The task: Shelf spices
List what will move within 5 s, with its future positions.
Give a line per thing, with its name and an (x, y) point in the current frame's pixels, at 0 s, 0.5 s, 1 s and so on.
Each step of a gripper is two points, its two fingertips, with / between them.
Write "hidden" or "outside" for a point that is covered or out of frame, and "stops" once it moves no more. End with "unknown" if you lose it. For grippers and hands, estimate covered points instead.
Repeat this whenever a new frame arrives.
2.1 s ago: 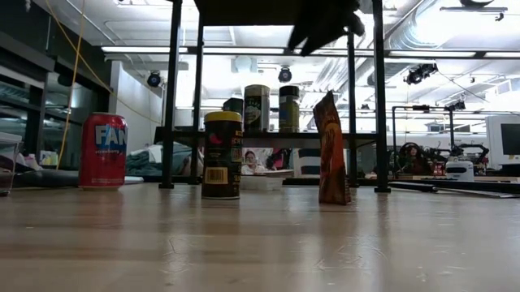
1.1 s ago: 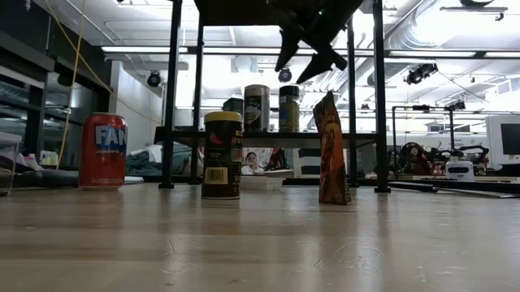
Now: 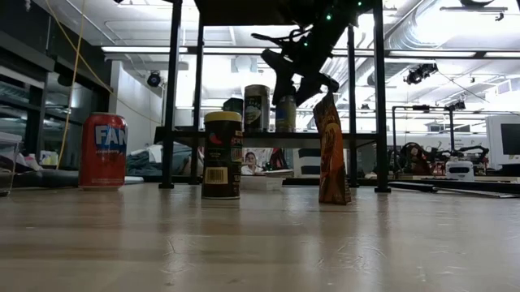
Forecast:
thyme jar with black lid: (286, 109) (372, 71) (401, 131) (397, 157) stops
robot's left gripper: (179, 3)/outside (178, 4)/outside (179, 3)/outside (178, 3)/outside (185, 18)/outside (200, 50)/(213, 36) (199, 46)/(211, 30) (199, 46)/(211, 28) stops
robot's right gripper: (274, 105)/(288, 109) (357, 66)/(369, 70) (382, 120)/(400, 126) (366, 130)/(390, 141) (305, 48)/(321, 69) (242, 64)/(259, 71) (252, 79)/(270, 85) (241, 70)/(258, 78) (227, 57)/(245, 67) (227, 54)/(252, 63) (238, 71)/(266, 86)

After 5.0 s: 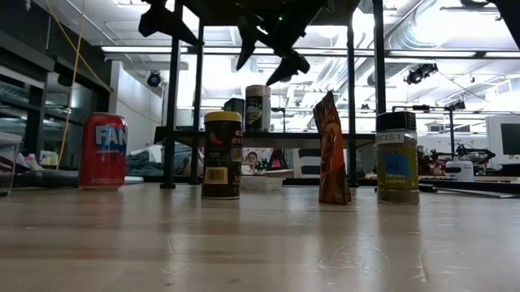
thyme jar with black lid: (397, 157) (397, 157) (397, 157) (397, 157) (397, 157) (397, 157) (397, 157) (397, 157) (406, 156) (484, 189) (491, 190)
glass seasoning jar with tan lid: (258, 109) (257, 109) (256, 109) (256, 109) (256, 109) (255, 109) (255, 109) (268, 103) (357, 109) (405, 75) (408, 139)
robot's right gripper: (238, 71)/(266, 86) (236, 86)/(264, 96) (238, 80)/(266, 86) (244, 74)/(273, 81) (239, 82)/(268, 92) (236, 91)/(266, 99) (244, 98)/(266, 102) (252, 92)/(269, 94) (329, 73)/(339, 78) (393, 51)/(408, 66) (395, 110)/(412, 121)

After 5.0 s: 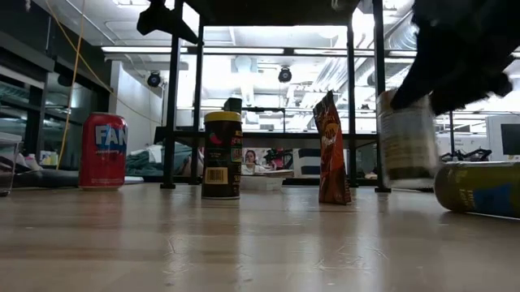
glass seasoning jar with tan lid: (408, 139) (399, 155) stops
green black pepper tin: (233, 115) (233, 115) (233, 115) (233, 115) (233, 115) (232, 115) (228, 115) (227, 112) (222, 105) (170, 130) (118, 156)
robot's left gripper: (199, 43)/(212, 23) (212, 35)/(226, 13) (214, 81)/(236, 73) (224, 98)/(246, 88) (223, 106)/(241, 100) (223, 106)/(241, 99) (221, 116)/(239, 110) (222, 114)/(231, 112) (226, 74)/(234, 71) (133, 81)/(140, 80) (116, 139)/(135, 134)
robot's right gripper: (395, 110)/(412, 121) (367, 72)/(393, 96) (320, 16)/(350, 38) (312, 12)/(341, 32) (314, 16)/(339, 33) (315, 17)/(338, 33) (315, 17)/(338, 34) (315, 16)/(339, 34) (322, 5)/(348, 25) outside/(348, 19) outside/(342, 18)

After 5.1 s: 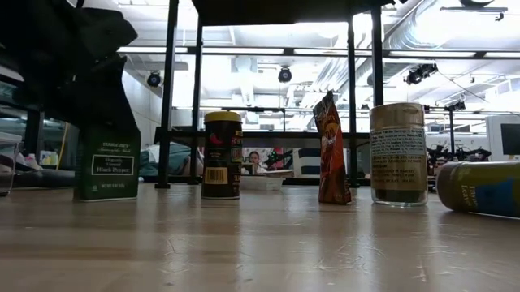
green black pepper tin: (107, 161) (107, 161) (107, 161) (107, 161) (107, 161) (107, 161) (101, 161) (93, 161) (85, 161) stops
dark seasoning canister with yellow lid: (222, 155) (222, 155) (222, 155) (222, 155) (222, 155) (222, 155) (222, 155) (222, 155) (222, 155) (198, 154) (174, 152)
robot's left gripper: (113, 140)/(133, 134) (127, 62)/(144, 42) (148, 10)/(154, 5) (170, 16)/(170, 16) (176, 2)/(176, 2) (182, 0)/(182, 0) (167, 93)/(167, 93) (147, 131)/(147, 131) (170, 84)/(170, 84) (169, 36)/(169, 36) (166, 35)/(166, 35)
robot's right gripper: outside/(342, 18) outside/(343, 14) outside/(432, 31) (491, 36)/(492, 38) (413, 14)/(413, 14) (361, 29)/(361, 29) (381, 30)/(381, 30) outside (270, 11)/(270, 11) (256, 120)/(256, 120) (226, 138)/(226, 138)

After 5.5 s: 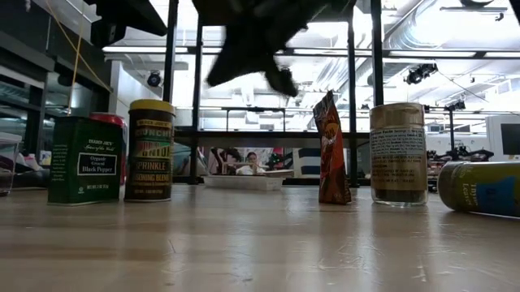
glass seasoning jar with tan lid: (399, 155) (399, 155) (399, 155) (399, 155) (399, 155) (399, 155) (399, 155) (399, 155) (331, 151) (190, 143) (132, 138)
orange-brown pouch: (331, 151) (331, 151) (331, 151) (310, 151) (283, 150) (274, 149) (216, 147) (202, 147) (201, 147) hidden (187, 146)
robot's left gripper: (166, 35)/(166, 35) (174, 46)/(174, 46) (174, 51)/(174, 51) (174, 51)/(174, 51) (175, 52)/(175, 52) (176, 53)/(176, 53) (177, 53)/(177, 53) (177, 53)/(177, 53) (176, 52)/(176, 52) (177, 51)/(177, 51) (202, 38)/(202, 38)
robot's right gripper: (210, 86)/(210, 86) (319, 85)/(319, 85) (336, 111)/(336, 111) (324, 145)/(324, 145) (257, 120)/(257, 120) (324, 133)/(324, 133) (213, 98)/(213, 98) (424, 90)/(424, 90) (372, 152)/(372, 152) (232, 106)/(232, 106) (472, 105)/(472, 105)

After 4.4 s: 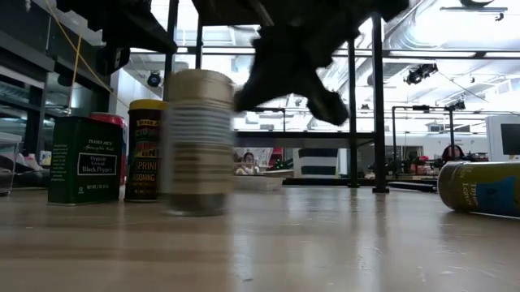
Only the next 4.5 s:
thyme jar with black lid: (492, 189) (492, 189) (492, 189) (492, 189) (492, 189) (494, 188) (510, 176) hidden hidden hidden
glass seasoning jar with tan lid: (198, 144) (137, 138) stops
robot's left gripper: (177, 52)/(177, 52) (195, 38)/(195, 38) (228, 44)/(228, 44) (245, 5)/(245, 5) (244, 4)/(244, 4) (245, 5)/(245, 5) (245, 6)/(245, 6) (245, 7)/(245, 7) outside (229, 19)/(229, 19)
robot's right gripper: (233, 113)/(233, 113) (445, 110)/(445, 110) (491, 92)/(494, 98) (459, 138)/(491, 156) outside outside outside outside outside outside

